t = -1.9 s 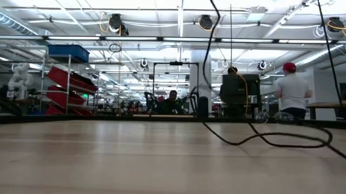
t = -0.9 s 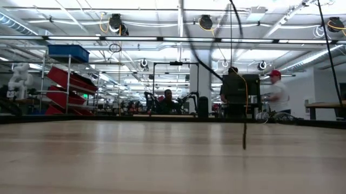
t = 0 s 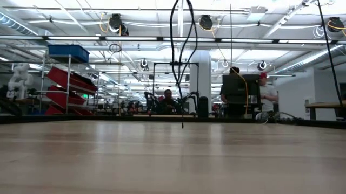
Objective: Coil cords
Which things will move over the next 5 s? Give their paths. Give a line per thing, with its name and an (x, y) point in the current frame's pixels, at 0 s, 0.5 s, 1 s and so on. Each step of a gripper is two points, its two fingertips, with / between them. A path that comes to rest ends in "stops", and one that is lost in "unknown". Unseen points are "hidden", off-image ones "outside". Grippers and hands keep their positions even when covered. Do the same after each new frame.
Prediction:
black cord: (182, 48) (182, 59) (183, 69) (164, 63) (167, 47) (174, 50) (180, 59) (187, 67) (274, 91) (225, 85) (149, 81)

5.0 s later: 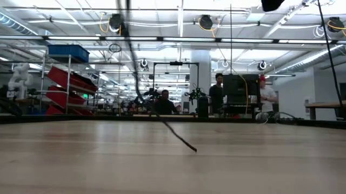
black cord: (146, 81) (186, 85) (226, 90) (239, 89) (244, 92) (250, 96) (240, 90) (248, 91) (296, 81) hidden hidden

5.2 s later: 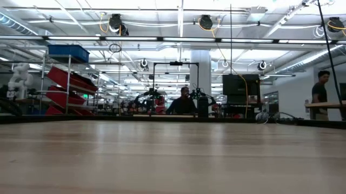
black cord: hidden (198, 18) (172, 26) (165, 33) hidden hidden (120, 24) (149, 28) (157, 28) (157, 28) (162, 31)

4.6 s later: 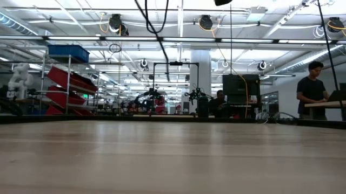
black cord: (157, 30) (164, 31) (184, 50) (236, 82) hidden (43, 123) (128, 117) (149, 102) (148, 102) (148, 102) (159, 104)
right gripper: outside outside outside (238, 67)/(232, 56) (247, 84)/(243, 76) outside outside outside outside outside outside

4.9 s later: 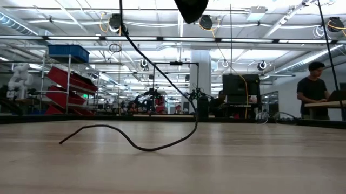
black cord: (148, 102) (206, 109) (247, 103) (225, 65) (196, 39) (210, 27) (244, 39) (259, 94) (270, 105) hidden hidden

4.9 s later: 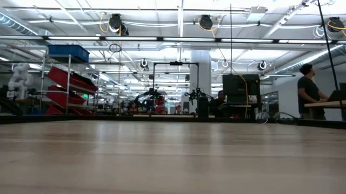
black cord: hidden hidden hidden (145, 34) (130, 20) (132, 23) (149, 39) (174, 62) (190, 82) (159, 75) (159, 74)

